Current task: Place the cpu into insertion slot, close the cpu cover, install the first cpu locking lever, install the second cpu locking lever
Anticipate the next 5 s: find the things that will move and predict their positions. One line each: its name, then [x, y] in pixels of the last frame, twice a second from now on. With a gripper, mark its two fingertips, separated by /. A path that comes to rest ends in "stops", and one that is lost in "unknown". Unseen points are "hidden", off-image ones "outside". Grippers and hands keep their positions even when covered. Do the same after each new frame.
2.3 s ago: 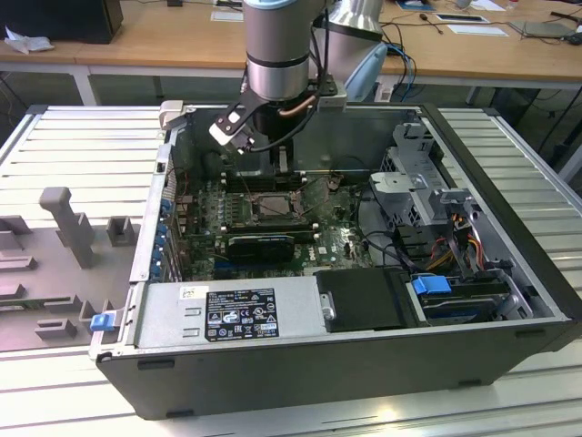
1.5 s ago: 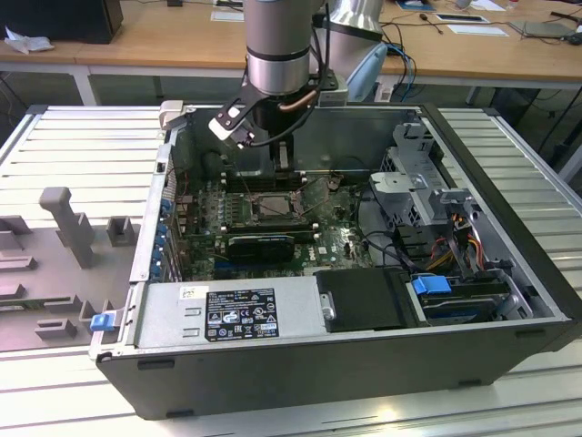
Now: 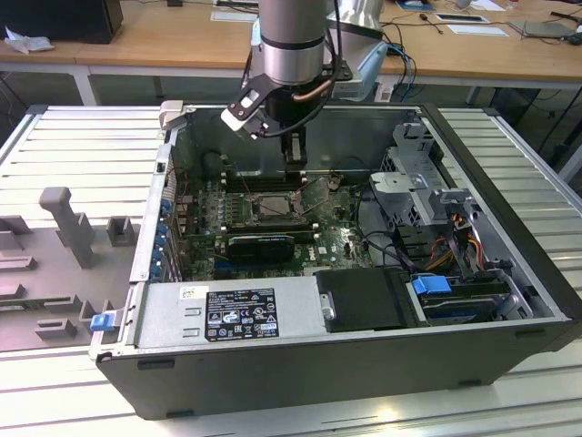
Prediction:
gripper: [290, 181]/[290, 181] [300, 181]/[300, 181] [307, 181]/[307, 181] [311, 181]/[311, 180] [316, 181]/[316, 180] [323, 181]/[323, 180] [327, 181]/[327, 180] [332, 182]/[332, 181] [336, 184]/[336, 184] [338, 186]/[338, 186] [335, 189]/[335, 189]

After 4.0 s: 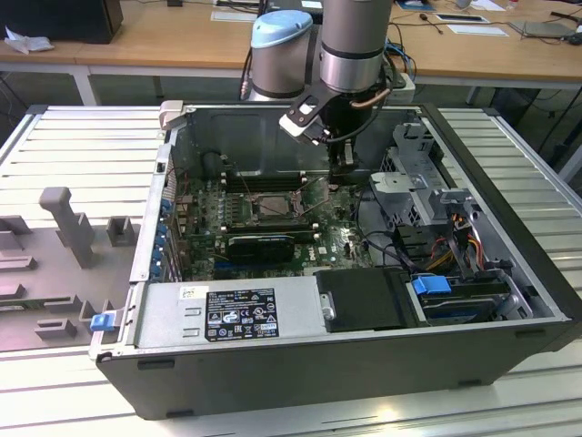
metal CPU socket cover: [313, 196] [312, 195] [311, 195] [310, 194] [304, 193] [299, 192] [293, 192] [276, 206] stops
gripper: [336, 184]/[336, 184] [338, 186]/[338, 186] [335, 189]/[335, 189] [331, 189]/[331, 189] [323, 189]/[323, 189] [317, 189]/[317, 189] [307, 189]/[307, 189] [298, 191]/[298, 190] [293, 195]/[293, 195] [284, 196]/[284, 196] [278, 196]/[278, 196]

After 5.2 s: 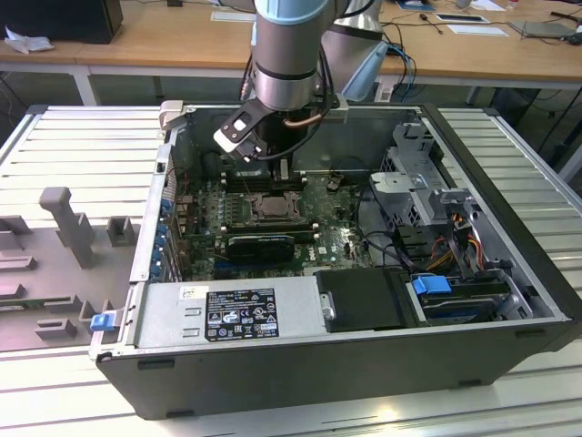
gripper: [276, 196]/[276, 196] [271, 196]/[271, 196] [267, 195]/[267, 195] [267, 188]/[267, 188] [267, 182]/[267, 182] [268, 176]/[268, 176] [268, 172]/[268, 172] [268, 168]/[268, 168] [268, 163]/[268, 163] stops

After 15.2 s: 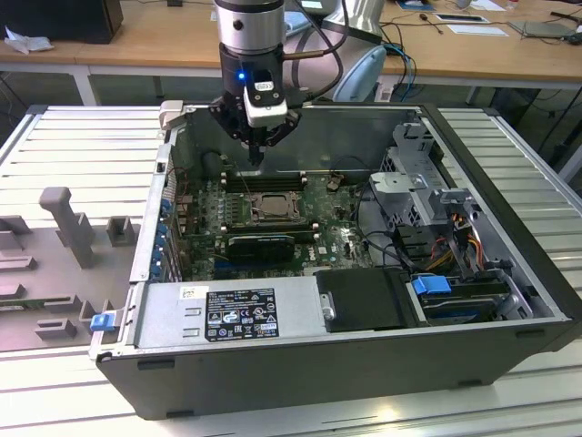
gripper: [257, 164]/[257, 164] [256, 164]/[255, 164] [255, 164]/[254, 164] [253, 165]/[252, 165] [252, 166]/[251, 166] [251, 166]/[251, 167] [251, 167]/[250, 167] [246, 173]/[245, 173] [243, 175]/[243, 175] [239, 176]/[238, 176] [237, 176]/[237, 177]

